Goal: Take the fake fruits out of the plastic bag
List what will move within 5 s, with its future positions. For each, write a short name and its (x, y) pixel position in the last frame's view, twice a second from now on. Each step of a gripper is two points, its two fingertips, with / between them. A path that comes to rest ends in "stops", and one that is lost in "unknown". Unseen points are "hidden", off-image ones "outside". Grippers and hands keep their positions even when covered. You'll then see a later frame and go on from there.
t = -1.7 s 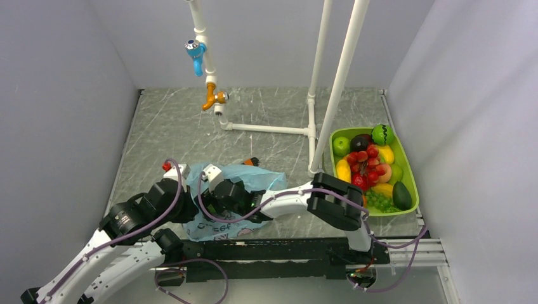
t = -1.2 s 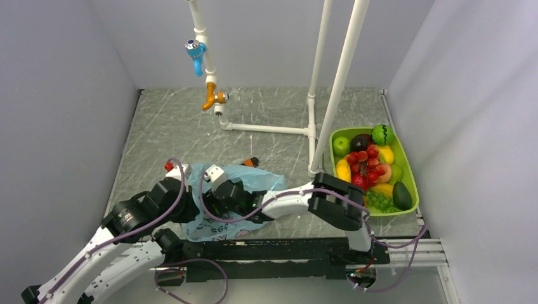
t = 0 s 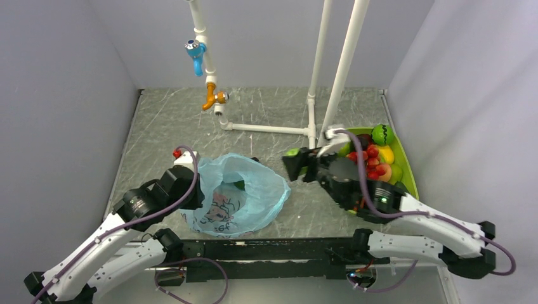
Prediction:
bumpy light green custard apple: (295, 161) hidden (363, 190) (358, 194) (354, 197) hidden hidden hidden hidden hidden hidden
robot's right gripper: (285, 156)/(305, 152) (347, 161)/(366, 171) (362, 180)/(377, 195) (362, 162)/(382, 182) (321, 176)/(340, 180) (263, 226)/(277, 210) (231, 185)/(248, 172) (230, 193)/(242, 182) (229, 198)/(236, 189) (236, 198)/(244, 189) (234, 188)/(248, 173)

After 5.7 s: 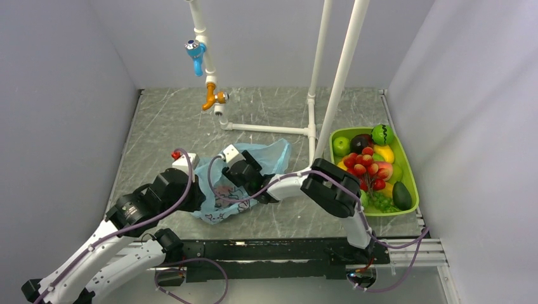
light blue plastic bag: (240, 180) (240, 184) (241, 187) (241, 188) (241, 188) (241, 188) (241, 188) (241, 188) (240, 188) (237, 188) (241, 192)
dark green lime: hidden (250, 177) (296, 175) hidden hidden hidden hidden (391, 189) (392, 188) (392, 188) hidden
robot's left gripper: (205, 197)/(205, 197) (205, 197)/(205, 197) (204, 197)/(204, 197) (203, 196)/(203, 196) (202, 196)/(202, 196) (202, 196)/(202, 196) (203, 197)/(203, 197) (203, 196)/(203, 196) (204, 196)/(204, 196) (197, 194)/(197, 194) (207, 183)/(207, 183)
robot's right gripper: (236, 172)/(248, 162) (235, 183)/(249, 172) (288, 178)/(305, 174) (347, 165)/(365, 173) (391, 163)/(402, 179) (385, 174)/(396, 191) (393, 161)/(409, 184) (362, 164)/(381, 181) (299, 205)/(319, 206) (229, 193)/(248, 181) (221, 187)/(234, 177)

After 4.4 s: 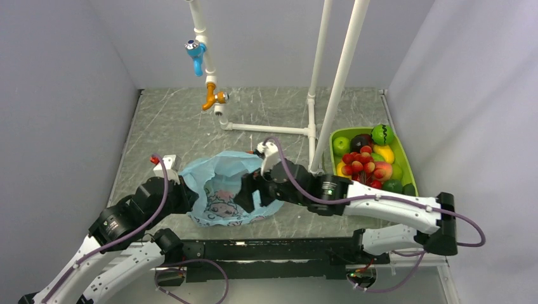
light blue plastic bag: (236, 188) (241, 191) (239, 193) (239, 201) (243, 198) (249, 191) (247, 193) (246, 192) (243, 190) stops
robot's left gripper: (197, 194)/(197, 194) (204, 185)/(204, 185) (215, 185)/(215, 185) (208, 203)/(208, 203) (203, 207)/(203, 207) (199, 208)/(199, 208) (199, 212)/(199, 212) (201, 215)/(201, 215) stops
robot's right gripper: (235, 198)/(254, 186) (222, 187)/(235, 177) (209, 195)/(225, 180) (207, 212)/(220, 196) (240, 187)/(241, 186) (234, 176)/(249, 166) (222, 211)/(232, 200) (218, 201)/(233, 192) (216, 193)/(232, 185) (209, 194)/(223, 186) (214, 192)/(223, 187)

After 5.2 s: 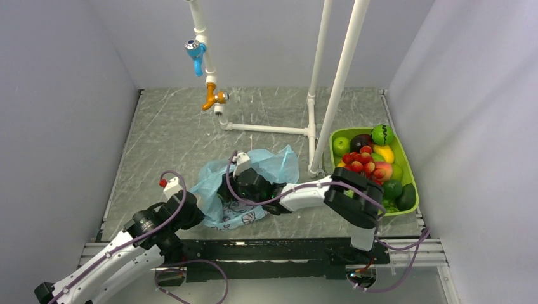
yellow-green starfruit: hidden (245, 197) (269, 171) hidden hidden hidden (384, 151) hidden (385, 152) stops
robot's left gripper: (203, 214)/(203, 214) (201, 208)/(201, 208) (201, 209)/(201, 209) (200, 209)/(200, 209) (200, 208)/(200, 208) (200, 207)/(200, 207) (201, 207)/(201, 207) (202, 206)/(202, 206) (205, 198)/(205, 198) (206, 196)/(206, 196) (195, 197)/(213, 195)
robot's right gripper: (218, 190)/(227, 185) (241, 201)/(249, 196) (271, 174)/(281, 168) (321, 175)/(332, 177) (364, 155)/(375, 163) (375, 145)/(383, 153) (372, 139)/(388, 155) (362, 136)/(381, 150) (314, 179)/(332, 184) (272, 195)/(282, 183) (230, 179)/(240, 173)

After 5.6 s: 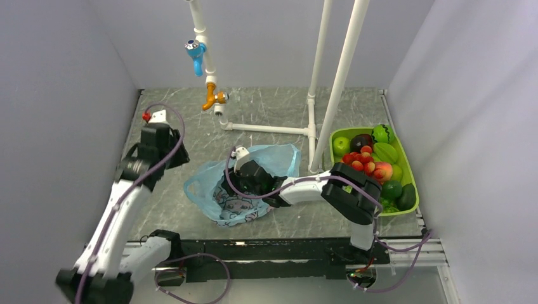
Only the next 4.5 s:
light blue plastic bag: (243, 183) (244, 178) (242, 174) (246, 175) (256, 172) (261, 171) stops
small orange-brown fruit: hidden hidden hidden hidden hidden (308, 167) (321, 169) hidden (371, 152) (372, 151)
robot's left gripper: (176, 156)/(187, 153) (203, 150)/(208, 148) (214, 165)/(216, 164) (210, 166)/(217, 163) (196, 178)/(215, 171) (198, 182)/(215, 174) (193, 168)/(213, 164) (202, 172)/(223, 173) (193, 169)/(215, 172) (186, 159)/(210, 164)
robot's right gripper: (222, 185)/(231, 179) (220, 180)/(231, 174) (212, 175)/(228, 167) (216, 176)/(227, 169) (227, 164)/(240, 158) (265, 178)/(280, 173) (340, 156)/(357, 161) (376, 145)/(388, 155) (367, 147)/(386, 160) (364, 136)/(389, 150)

